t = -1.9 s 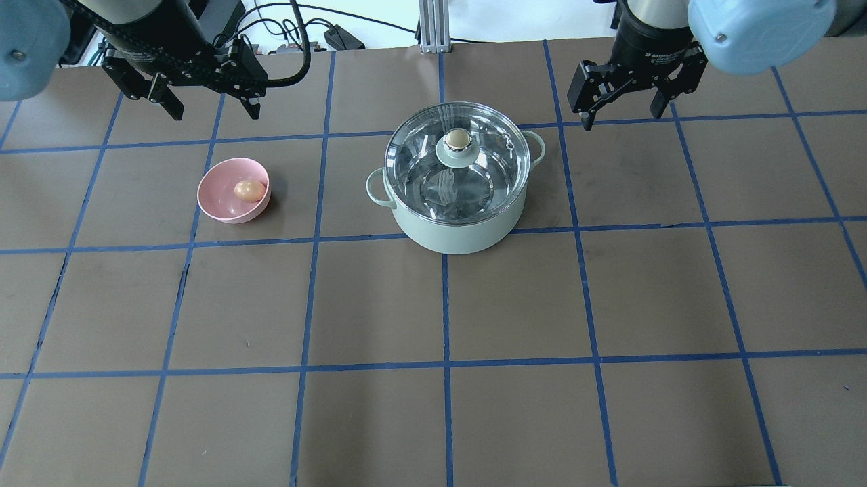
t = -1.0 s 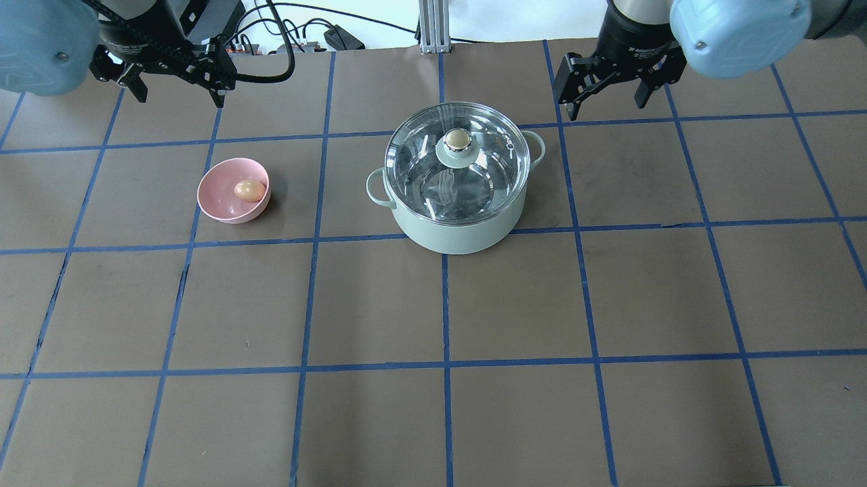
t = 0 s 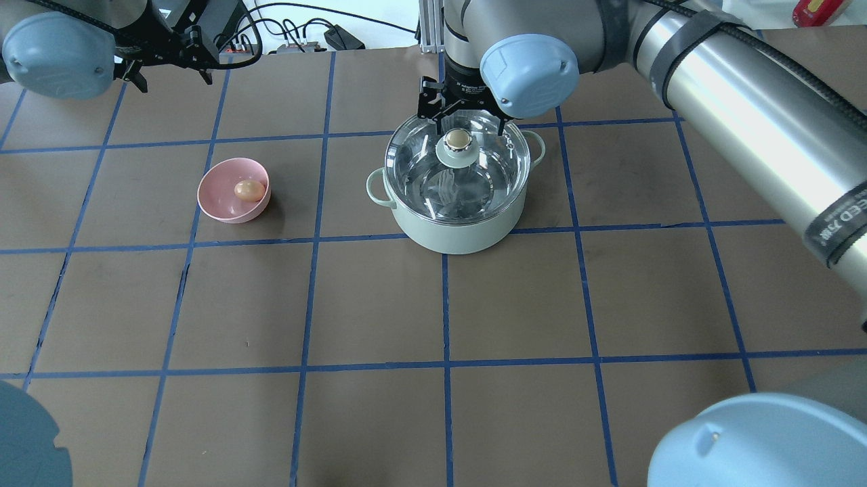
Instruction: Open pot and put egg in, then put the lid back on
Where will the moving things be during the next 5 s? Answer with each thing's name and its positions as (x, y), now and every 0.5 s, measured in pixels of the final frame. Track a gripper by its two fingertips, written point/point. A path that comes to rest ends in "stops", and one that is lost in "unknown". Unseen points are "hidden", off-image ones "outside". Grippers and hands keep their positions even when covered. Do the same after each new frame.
glass pot lid: (457, 162) (457, 162) (457, 163) (456, 162) (482, 155) (556, 139) (621, 131) (634, 133) stops
robot's left gripper: (148, 87)/(207, 80) (158, 107)/(211, 83) (192, 166)/(225, 129) (206, 181)/(231, 143) (215, 184)/(237, 146) (214, 202)/(234, 165) (223, 214)/(241, 178) (226, 216)/(243, 180) (231, 215)/(247, 179) stops
robot's right gripper: (439, 132)/(495, 135) (425, 139)/(476, 144) (433, 146)/(472, 149) (437, 147)/(466, 149) (459, 136)/(490, 137) (534, 123)/(565, 122) (608, 117)/(638, 111) (618, 125)/(648, 117) stops

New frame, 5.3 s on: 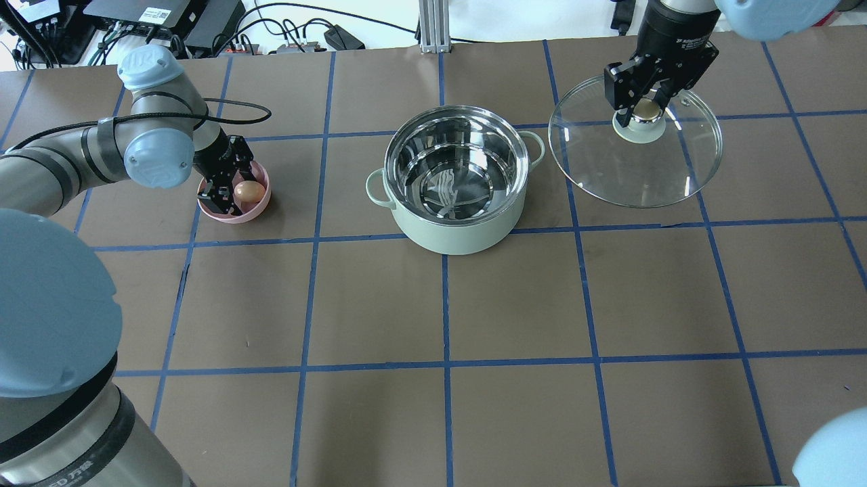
brown egg: (249, 191) (249, 191) (249, 191) (248, 187) (239, 178) (262, 156) (338, 139) (427, 137) (447, 157) (444, 170) (445, 171)
robot's left gripper: (237, 214)/(252, 181) (251, 207)/(260, 186) (252, 206)/(260, 187) (249, 203)/(258, 185) (237, 192)/(246, 173) (249, 175)/(259, 155) (342, 146)/(345, 123) (428, 154)/(426, 131) (451, 174)/(449, 151) (448, 183)/(448, 162) (451, 181)/(450, 160)

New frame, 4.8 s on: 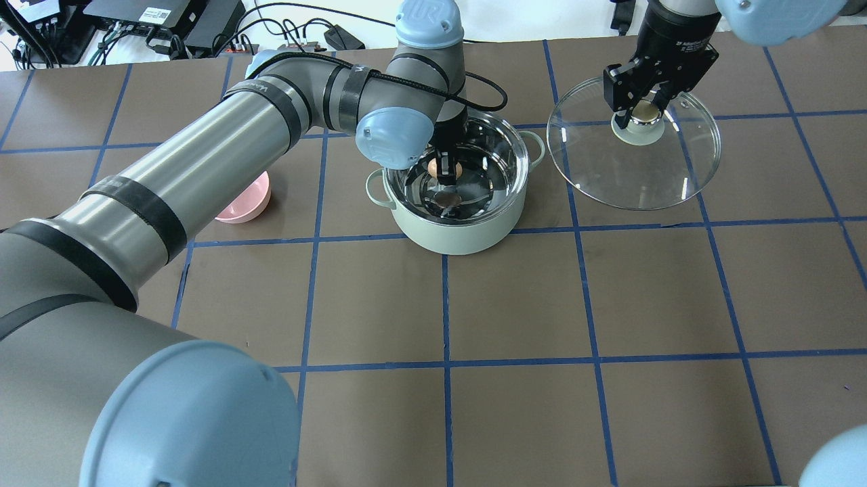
glass pot lid: (633, 142) (633, 142) (632, 143) (631, 144) (631, 145) (631, 145) (614, 147) (581, 150) (521, 154) (472, 158) (458, 162)
brown egg: (444, 169) (447, 175) (448, 177) (450, 179) (450, 180) (452, 179) (453, 171) (454, 162) (454, 155) (454, 150) hidden
robot's left gripper: (449, 182)/(449, 161) (452, 186)/(451, 165) (452, 190)/(452, 169) (454, 191)/(454, 170) (454, 192)/(454, 168) (452, 185)/(454, 155) (436, 170)/(441, 137) (346, 143)/(357, 108) (212, 134)/(241, 99) (123, 127)/(182, 100) (132, 121)/(199, 101)
robot's right gripper: (616, 131)/(646, 124) (616, 131)/(646, 124) (615, 132)/(645, 125) (614, 133)/(644, 126) (614, 134)/(644, 127) (614, 134)/(644, 127) (610, 134)/(640, 128) (557, 134)/(589, 130) (494, 138)/(525, 135) (451, 143)/(481, 141) (439, 145)/(469, 144)

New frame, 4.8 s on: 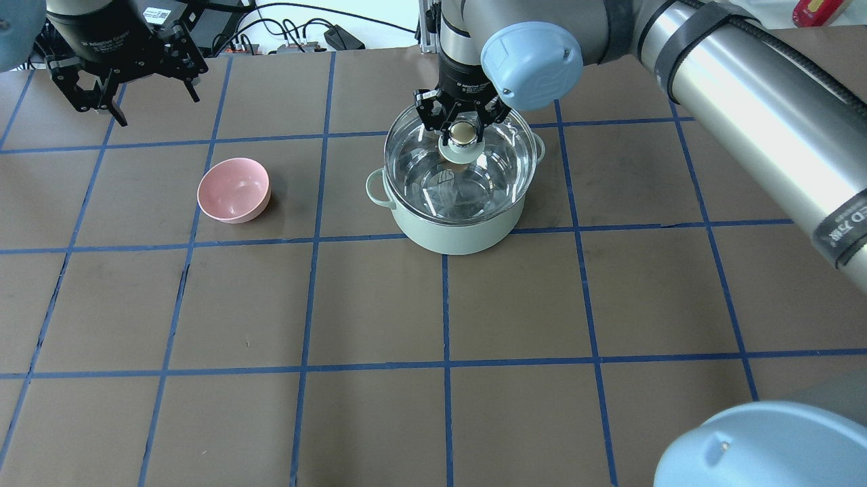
robot's left gripper: (128, 121)/(193, 99) (137, 119)/(206, 107) (161, 104)/(226, 99) (191, 109)/(254, 109) (201, 103)/(265, 105) (200, 103)/(264, 105) (200, 104)/(264, 105) (200, 104)/(265, 105) (199, 104)/(265, 105) (201, 105)/(267, 105) (203, 114)/(269, 108)
robot's right gripper: (441, 144)/(471, 142) (436, 151)/(465, 149) (435, 154)/(463, 152) (435, 152)/(464, 150) (435, 150)/(464, 148) (436, 148)/(464, 145) (436, 150)/(464, 148) (436, 150)/(466, 148) (428, 140)/(483, 136) (474, 136)/(534, 127) (540, 126)/(606, 118)

